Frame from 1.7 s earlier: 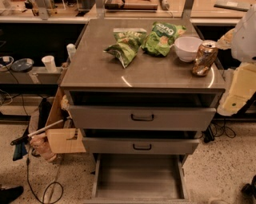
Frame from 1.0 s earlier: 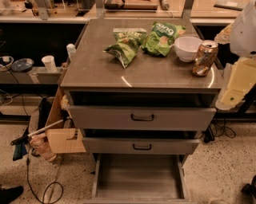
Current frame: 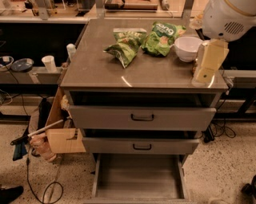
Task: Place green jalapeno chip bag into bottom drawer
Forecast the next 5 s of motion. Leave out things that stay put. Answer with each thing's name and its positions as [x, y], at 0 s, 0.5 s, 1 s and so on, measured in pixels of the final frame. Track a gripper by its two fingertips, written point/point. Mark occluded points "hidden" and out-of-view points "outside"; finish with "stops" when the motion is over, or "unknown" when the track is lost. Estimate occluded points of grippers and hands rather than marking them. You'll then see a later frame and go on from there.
robot gripper: [198, 84]/[190, 25] [185, 75]/[177, 22] [178, 72]/[170, 20] [172, 69]/[166, 19] [164, 65]/[160, 16] [159, 60]/[154, 13] [154, 57]/[146, 13] [150, 56]/[141, 15] [150, 56]/[140, 16] [148, 58]/[137, 19] [147, 59]/[135, 21]

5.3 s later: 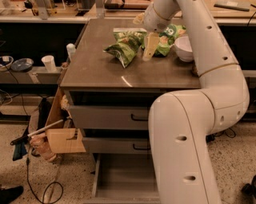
green jalapeno chip bag: [126, 46] [126, 46] [126, 46] [126, 46] [126, 46] [125, 47] [125, 47] [124, 49] [123, 50] stops
robot gripper: [146, 59]/[134, 22] [144, 60]/[133, 23] [142, 61]/[130, 25] [140, 62]/[129, 26] [140, 61]/[129, 25] [135, 64]/[124, 29] [134, 65]/[122, 30] [131, 63]/[122, 37] [130, 62]/[122, 40] [130, 61]/[122, 41] [130, 61]/[123, 43]

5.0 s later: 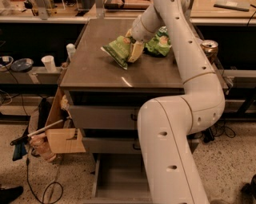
green jalapeno chip bag: [122, 50] [122, 50] [122, 50] [123, 49] [126, 46] [125, 43] [128, 38] [134, 32] [140, 27] [147, 13] [152, 8]
robot gripper: [130, 61]/[123, 43] [130, 60]/[122, 42] [130, 59]/[121, 42] [131, 57]/[122, 40] [134, 54]/[124, 37] [133, 51]/[122, 34] [136, 46]/[125, 29] [143, 41]/[132, 22] [150, 38]/[138, 17] [159, 24]/[146, 4] [164, 22]/[153, 0]

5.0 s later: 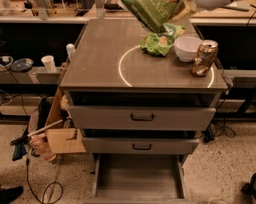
green jalapeno chip bag: [152, 8] [156, 20] [156, 27] [157, 37] [157, 45] [157, 57] [158, 65] [158, 77] [157, 86] [156, 103] [157, 115]
robot gripper: [164, 22]/[153, 0] [166, 34]/[157, 8] [165, 41]/[158, 15] [165, 51]/[159, 25] [164, 59]/[159, 33] [163, 71]/[159, 45] [164, 79]/[161, 53] [162, 90]/[161, 65] [160, 98]/[160, 74] [158, 115]/[159, 92] [159, 127]/[160, 105]

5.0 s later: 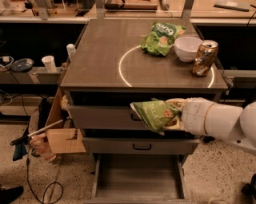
green jalapeno chip bag: [157, 115] [157, 128] [157, 141] [154, 147] [148, 160] [142, 171] [141, 173] [142, 171] [143, 168] [144, 165] [144, 165]
robot gripper: [159, 127]/[160, 105] [159, 139]/[161, 118] [159, 151]/[161, 131] [156, 157]/[158, 137] [149, 170]/[151, 151] [143, 182]/[146, 163] [142, 184]/[145, 166] [143, 182]/[147, 164] [143, 179]/[148, 161] [144, 175]/[149, 159] [144, 175]/[149, 159]

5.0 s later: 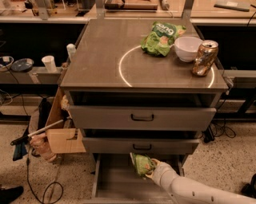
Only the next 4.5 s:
green jalapeno chip bag: [144, 165] [143, 166] [142, 167] [142, 167] [142, 170] [141, 174] [141, 179] [141, 178] [141, 178] [140, 182]
robot gripper: [144, 175]/[149, 159] [142, 175]/[148, 160] [142, 175]/[147, 161] [142, 176]/[147, 161] [141, 178]/[147, 165] [140, 182]/[146, 168] [140, 186]/[146, 173] [140, 186]/[146, 173] [140, 186]/[146, 173] [138, 192]/[154, 167]

